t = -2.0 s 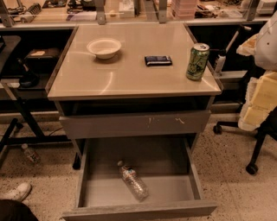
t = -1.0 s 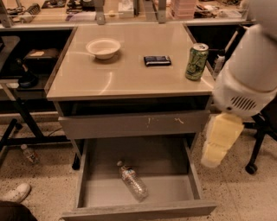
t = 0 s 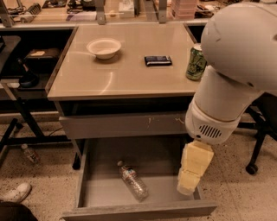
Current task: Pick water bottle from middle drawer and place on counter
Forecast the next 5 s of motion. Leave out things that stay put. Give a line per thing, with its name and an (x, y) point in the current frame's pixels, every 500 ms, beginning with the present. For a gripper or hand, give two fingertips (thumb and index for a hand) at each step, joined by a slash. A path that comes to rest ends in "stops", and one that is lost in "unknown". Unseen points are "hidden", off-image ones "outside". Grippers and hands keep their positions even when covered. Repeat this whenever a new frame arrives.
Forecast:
robot gripper with yellow fingers: (184, 192)/(192, 119) (162, 211)/(173, 140) (137, 217)/(151, 152) (129, 214)/(146, 155) (122, 208)/(140, 156) (119, 204)/(137, 157) (117, 203)/(135, 158) (113, 205)/(136, 163) (111, 204)/(137, 166) (110, 202)/(137, 167) (111, 201)/(138, 167)
human hand: outside outside outside (4, 139)/(0, 143) (10, 141)/(4, 144) (11, 136)/(5, 141) outside (5, 133)/(1, 137) (11, 130)/(6, 134) (17, 126)/(11, 130) outside

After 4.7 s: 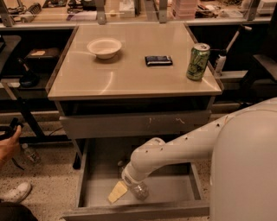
robot gripper with yellow fingers: (110, 202)/(138, 167) (111, 200)/(139, 167) (113, 198)/(140, 168) (116, 196)/(141, 169) (117, 198)/(142, 171) (120, 198)/(141, 175) (124, 195)/(138, 179) (127, 193)/(137, 182) (126, 193)/(136, 182) (127, 192)/(138, 180) (132, 189)/(142, 176)

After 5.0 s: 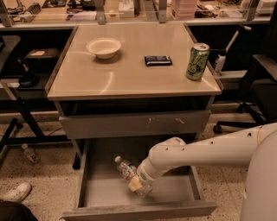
clear plastic water bottle: (134, 177) (136, 174) (138, 171) (136, 164) (133, 157) (130, 148) (126, 123) (122, 103) (123, 94) (125, 79) (124, 69)
robot gripper with yellow fingers: (132, 189)/(142, 176) (134, 187)/(145, 173) (137, 185)/(148, 170) (135, 179)/(146, 163) (133, 173)/(144, 156) (130, 164)/(142, 147) (125, 139)/(137, 122) (121, 119)/(132, 101) (123, 109)/(133, 92) (125, 94)/(136, 78) (125, 84)/(135, 68)

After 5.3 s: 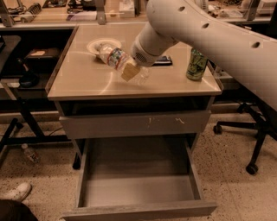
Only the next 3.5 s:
clear plastic water bottle: (122, 64) (112, 64) (108, 66) (106, 69) (104, 73) (104, 73) (106, 73) (113, 65)
robot gripper with yellow fingers: (124, 79)/(133, 63) (115, 78)/(124, 63) (111, 80)/(119, 64) (109, 82)/(118, 66) (108, 84)/(116, 68) (108, 84)/(116, 68) (108, 84)/(116, 67) (104, 93)/(121, 57)

